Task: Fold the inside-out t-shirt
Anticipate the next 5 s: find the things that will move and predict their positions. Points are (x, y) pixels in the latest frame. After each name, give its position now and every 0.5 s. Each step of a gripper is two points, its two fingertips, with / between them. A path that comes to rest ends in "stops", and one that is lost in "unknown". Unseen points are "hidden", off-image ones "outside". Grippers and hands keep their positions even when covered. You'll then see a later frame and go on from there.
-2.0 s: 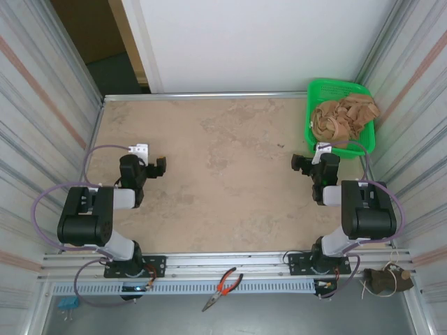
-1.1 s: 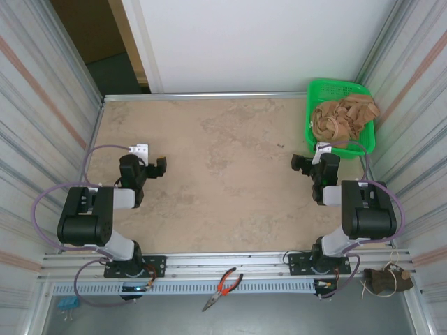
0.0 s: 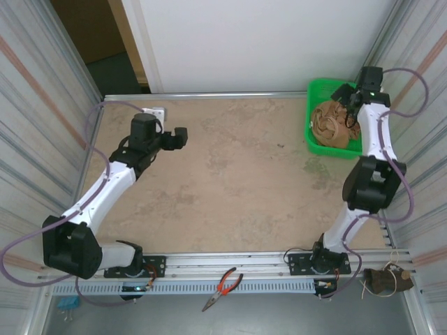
brown t-shirt: (342, 119) (342, 119) (342, 119) (318, 99) (249, 87) (231, 109) (225, 123) (227, 131) (226, 138) (209, 144) (205, 155)
robot's left gripper: (157, 130)/(182, 131) (171, 135)/(194, 135) (172, 132)/(195, 131) (172, 127)/(195, 126) (173, 108)/(196, 106) (180, 112)/(201, 112) (196, 123)/(205, 122) (203, 130)/(215, 129) (214, 132)/(215, 132) (202, 128)/(202, 128) (201, 137)/(201, 137)
robot's right gripper: (339, 98)/(357, 115) (335, 121)/(351, 133) (334, 129)/(335, 129) (324, 53)/(324, 53) (266, 52)/(266, 52) (232, 82)/(232, 82) (222, 100)/(222, 100) (229, 107)/(229, 107) (235, 111)/(236, 111) (237, 148)/(251, 152) (215, 158)/(231, 161)

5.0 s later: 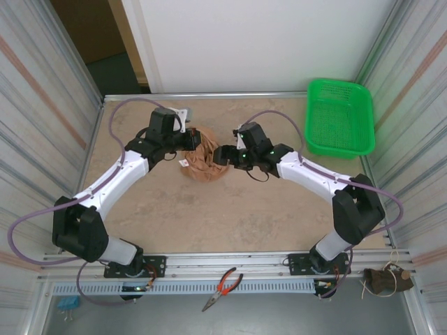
brown t-shirt: (205, 155) (205, 163) (222, 160) (222, 160) (232, 129) (234, 101) (225, 126) (263, 135) (264, 125) (264, 125) (259, 127)
robot's left gripper: (201, 137)/(201, 137) (186, 131)/(199, 131) (188, 154)/(201, 155) (202, 161)/(215, 163) (212, 139)/(213, 139) (184, 75)/(185, 75) (175, 82)/(175, 82) (184, 92)/(186, 91) (194, 125)/(207, 122) (190, 130)/(204, 127) (188, 149)/(203, 147)
robot's right gripper: (215, 157)/(231, 160) (228, 153)/(228, 153) (234, 145)/(234, 145) (233, 146)/(234, 146) (246, 135)/(246, 135) (270, 74)/(270, 74) (275, 82)/(276, 82) (257, 81)/(266, 87) (260, 114)/(274, 120) (265, 130)/(270, 131) (244, 118)/(244, 118)

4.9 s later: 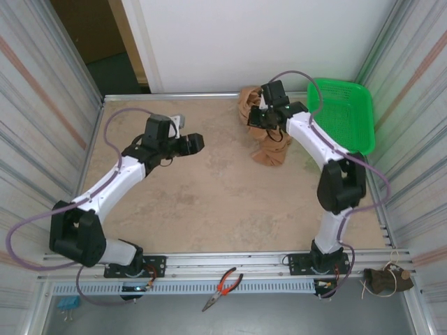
brown t-shirt: (264, 125) (237, 137) (232, 141) (232, 141) (232, 141) (232, 141) (232, 140) (227, 131) (230, 131) (229, 137) (227, 158)
robot's left gripper: (189, 144)/(203, 142) (181, 165)/(195, 164) (159, 165)/(177, 159) (168, 152)/(181, 148) (174, 149)/(187, 148) (183, 149)/(183, 149) (182, 144)/(182, 144) (161, 111)/(161, 111) (142, 75)/(142, 75) (150, 116)/(150, 116) (170, 141)/(170, 141)
robot's right gripper: (251, 120)/(251, 120) (186, 115)/(189, 115) (224, 132)/(236, 136) (253, 168)/(267, 171) (254, 170)/(268, 173) (245, 172)/(258, 173) (252, 171)/(252, 171) (281, 123)/(281, 123) (307, 100)/(307, 100) (294, 115)/(294, 115) (264, 115)/(273, 120)

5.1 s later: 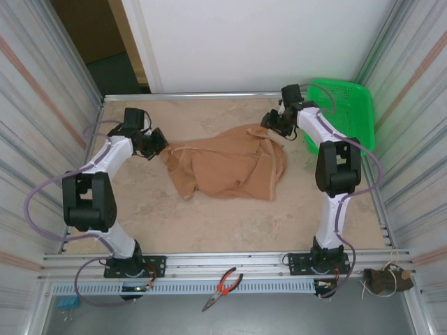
brown t-shirt: (226, 163) (225, 163) (220, 157) (234, 109) (235, 106) (221, 143) (220, 153) (219, 163) (219, 167) (219, 162) (221, 139)
robot's left gripper: (167, 146)/(167, 145) (163, 144)/(163, 144) (163, 139)/(163, 139) (149, 77)/(150, 76) (124, 68)/(125, 68) (149, 73)/(150, 73) (161, 75)/(161, 75) (156, 127)/(168, 119) (174, 135)/(189, 127) (173, 139)/(188, 130) (167, 127)/(181, 118)
robot's right gripper: (264, 126)/(273, 130) (264, 141)/(274, 146) (266, 145)/(267, 145) (310, 58)/(310, 59) (328, 63)/(328, 63) (296, 82)/(296, 82) (287, 87)/(287, 87) (231, 184)/(244, 186) (256, 144)/(268, 148) (261, 137)/(270, 142) (268, 118)/(277, 124)

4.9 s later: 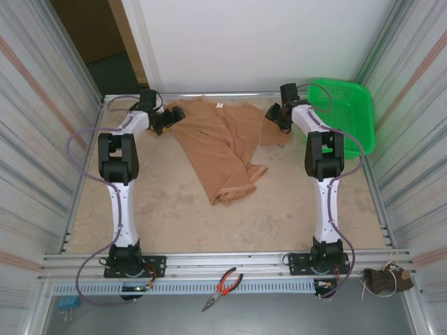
brown t-shirt: (221, 139) (221, 139) (221, 139) (221, 140) (224, 148) (227, 155) (230, 161) (230, 161) (230, 161) (229, 159) (228, 156)
robot's left gripper: (169, 127)/(183, 118) (195, 156)/(212, 150) (207, 186)/(223, 185) (220, 187)/(220, 187) (186, 181)/(187, 181) (158, 211)/(162, 208) (181, 192)/(196, 193) (245, 205)/(253, 220) (248, 215)/(251, 222) (245, 180)/(247, 181) (239, 183)/(240, 183)
robot's right gripper: (269, 117)/(277, 123) (264, 148)/(276, 154) (256, 164)/(268, 170) (262, 167)/(262, 167) (271, 168)/(271, 168) (279, 193)/(280, 193) (282, 176)/(282, 176) (285, 167)/(296, 174) (293, 171)/(305, 179) (282, 180)/(295, 189) (257, 197)/(260, 199)

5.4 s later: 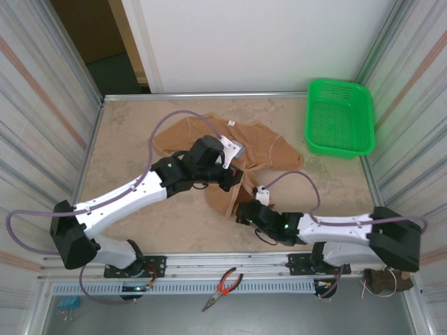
brown t-shirt: (228, 154) (227, 160) (226, 166) (223, 165) (221, 172) (220, 170) (228, 165) (236, 160) (238, 158) (239, 155) (240, 154)
robot's left gripper: (243, 175)/(243, 175) (246, 173)/(246, 173) (248, 173)/(249, 173) (248, 174)/(248, 174) (252, 186)/(252, 186) (268, 200)/(268, 200) (296, 200)/(296, 200) (300, 201)/(300, 202) (298, 198)/(298, 198) (293, 192)/(294, 192) (298, 189)/(299, 189)
robot's right gripper: (239, 206)/(239, 206) (243, 184)/(243, 184) (230, 181)/(230, 181) (228, 171)/(228, 171) (225, 170)/(225, 170) (229, 162)/(229, 162) (228, 147)/(228, 147) (229, 138)/(235, 144) (226, 126)/(236, 137) (234, 132)/(243, 145) (239, 143)/(239, 143)

